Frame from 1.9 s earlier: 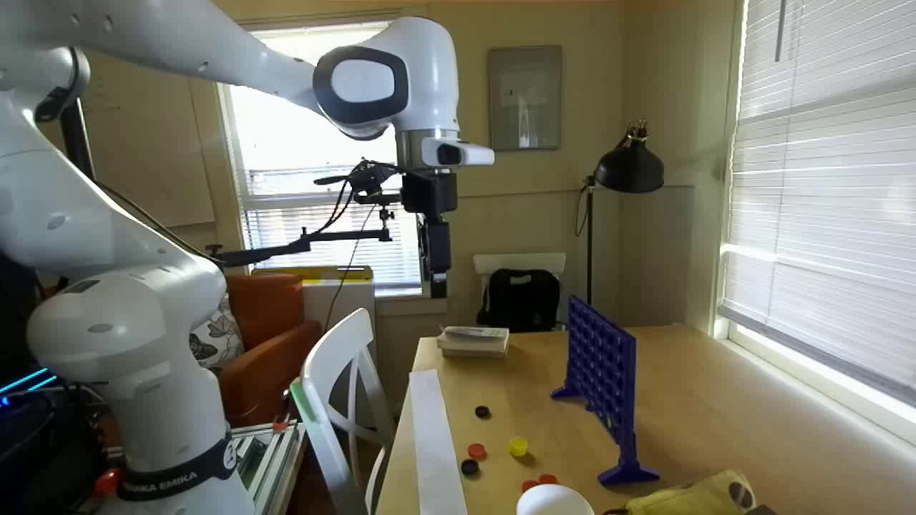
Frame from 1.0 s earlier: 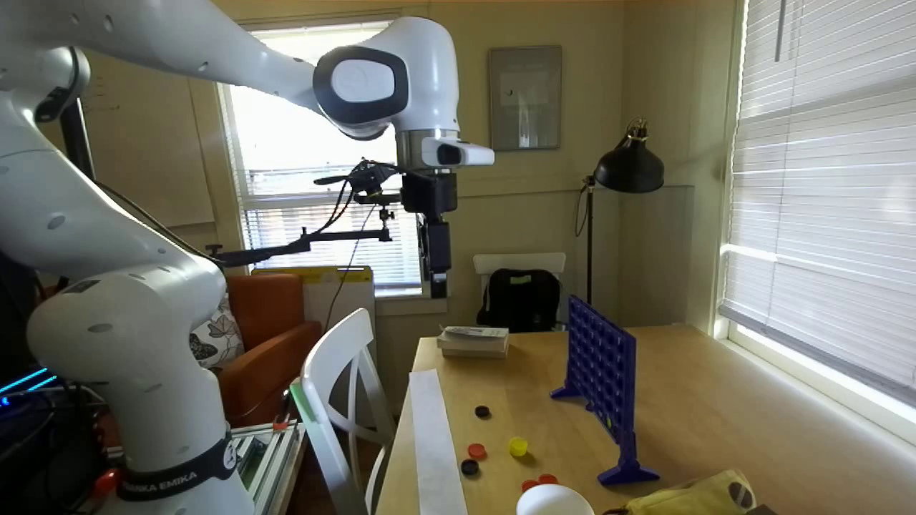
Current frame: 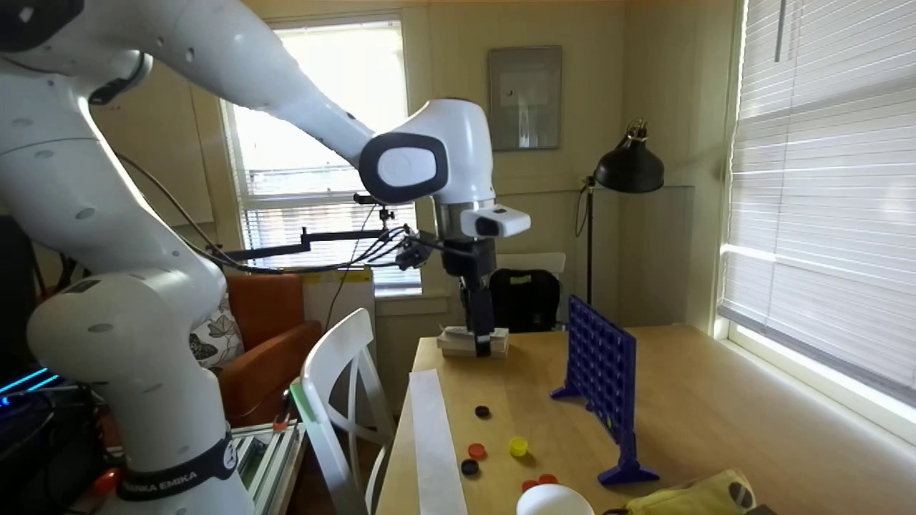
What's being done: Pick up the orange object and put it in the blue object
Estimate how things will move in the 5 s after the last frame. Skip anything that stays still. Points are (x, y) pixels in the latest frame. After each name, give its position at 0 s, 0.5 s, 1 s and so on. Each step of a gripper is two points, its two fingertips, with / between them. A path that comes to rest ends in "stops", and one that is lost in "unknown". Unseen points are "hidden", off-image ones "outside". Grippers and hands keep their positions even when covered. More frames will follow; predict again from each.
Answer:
gripper: (484, 355)/(476, 332) (511, 413)/(514, 381) (526, 436)/(533, 402) (541, 451)/(543, 416) (552, 482)/(547, 444) (557, 494)/(550, 455) (554, 495)/(549, 460) (553, 493)/(548, 466) (552, 494)/(549, 472) (554, 498)/(550, 475) (556, 494)/(553, 479)

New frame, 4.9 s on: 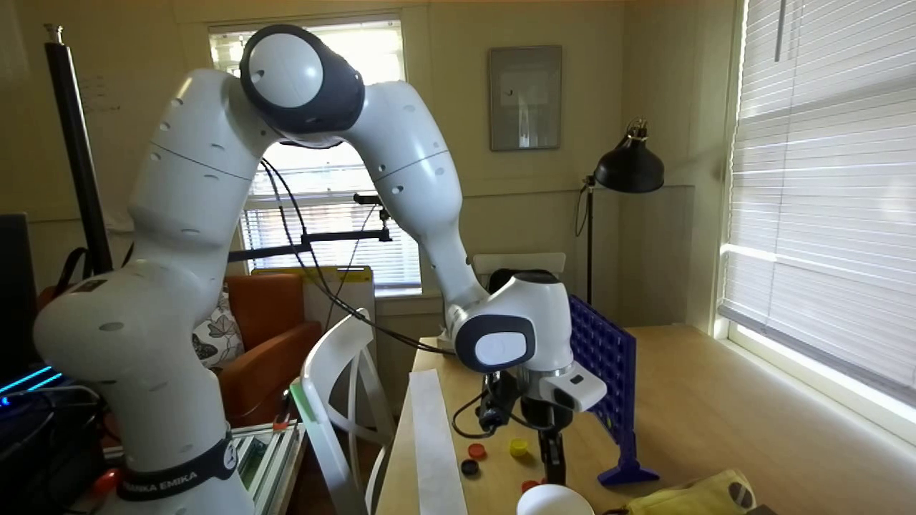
orange disc: (550, 481) (583, 442) (605, 359) (610, 275) (616, 240) (609, 210) (578, 257) (578, 273) (586, 282) (589, 289) (590, 293)
gripper: (556, 495)/(553, 479) (591, 450)/(589, 435) (615, 375)/(611, 361) (622, 258)/(613, 251) (625, 249)/(615, 243) (622, 199)/(610, 197) (584, 258)/(575, 254) (586, 267)/(578, 261) (595, 277)/(586, 271) (597, 285)/(588, 279) (600, 289)/(590, 283)

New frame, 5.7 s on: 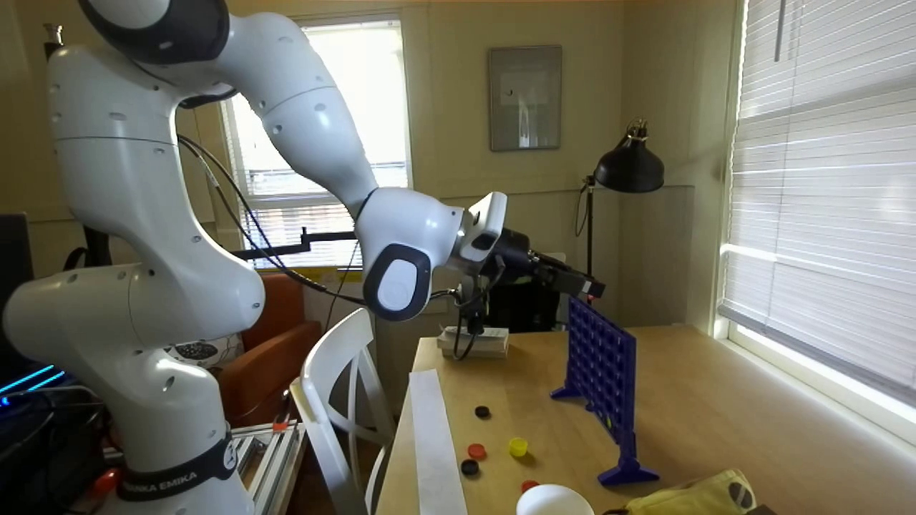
orange disc: (590, 296) (595, 297) (601, 298) (605, 299) (605, 301) (605, 305) (605, 307) (608, 311) stops
gripper: (601, 290)/(592, 284) (602, 294)/(593, 287) (602, 297)/(593, 290) (618, 294)/(608, 287) (616, 296)/(606, 290) (617, 302)/(606, 295) (615, 302)/(604, 296) (615, 308)/(604, 302) (624, 311)/(613, 304) stops

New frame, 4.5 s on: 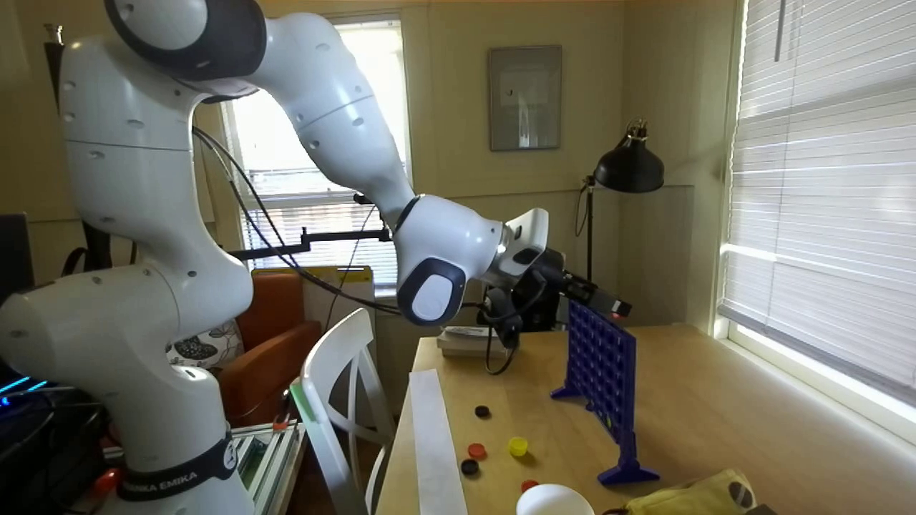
orange disc: (615, 313) (611, 316) (614, 318) (622, 325) stops
gripper: (627, 310)/(616, 303) (622, 311)/(611, 305) (626, 313)/(615, 307) (636, 320)/(624, 314) (634, 320)/(623, 315) (635, 325)/(624, 319) (634, 328)/(623, 321) (637, 324)/(615, 312) (640, 303)/(610, 290) (637, 281)/(607, 269) (617, 276)/(586, 264)

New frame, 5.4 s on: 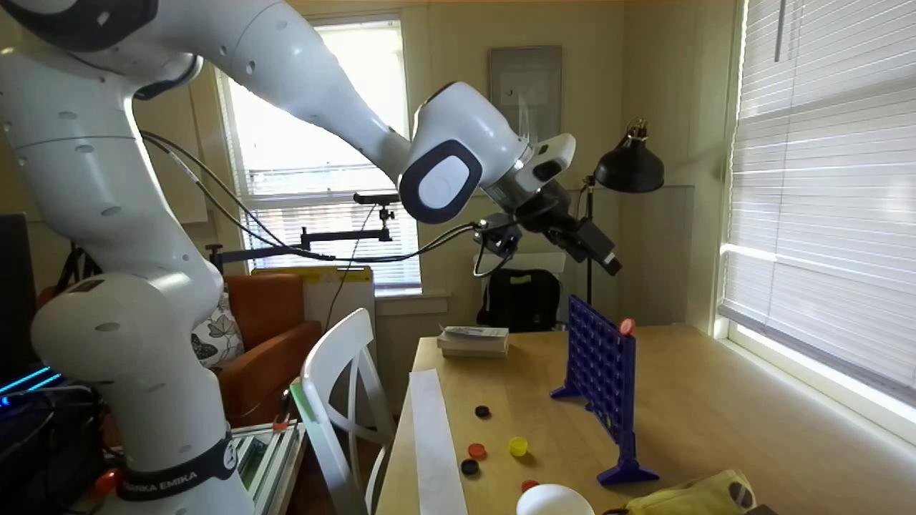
gripper: (617, 271)/(586, 260) (639, 261)/(609, 257) (647, 267)/(636, 266) (638, 281)/(637, 281) (632, 297)/(632, 297) (631, 304)/(631, 304) (632, 313)/(631, 313) (630, 318)/(630, 318) (628, 320)/(628, 320) (635, 296)/(633, 296) (597, 229)/(578, 230)

